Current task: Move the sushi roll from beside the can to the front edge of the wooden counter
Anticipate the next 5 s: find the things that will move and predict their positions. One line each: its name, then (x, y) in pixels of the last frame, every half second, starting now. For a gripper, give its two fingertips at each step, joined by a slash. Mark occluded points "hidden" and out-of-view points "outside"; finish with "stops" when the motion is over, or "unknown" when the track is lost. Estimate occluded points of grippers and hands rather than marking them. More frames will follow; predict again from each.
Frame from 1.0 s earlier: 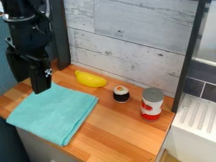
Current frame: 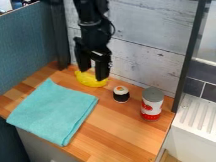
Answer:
toy sushi roll: (121, 94) (121, 94) (121, 94) (121, 94) (122, 94) (121, 95) (112, 106) (119, 142) (120, 159) (119, 161) (116, 161)
black robot gripper: (85, 70)/(102, 79) (101, 81)/(117, 91) (107, 86)/(123, 96) (110, 89)/(126, 99) (112, 93)/(126, 100) (113, 96)/(124, 102) (103, 107)/(115, 115) (109, 140)/(122, 153) (109, 157)/(126, 161) (108, 159)/(130, 161) (111, 146)/(134, 161)

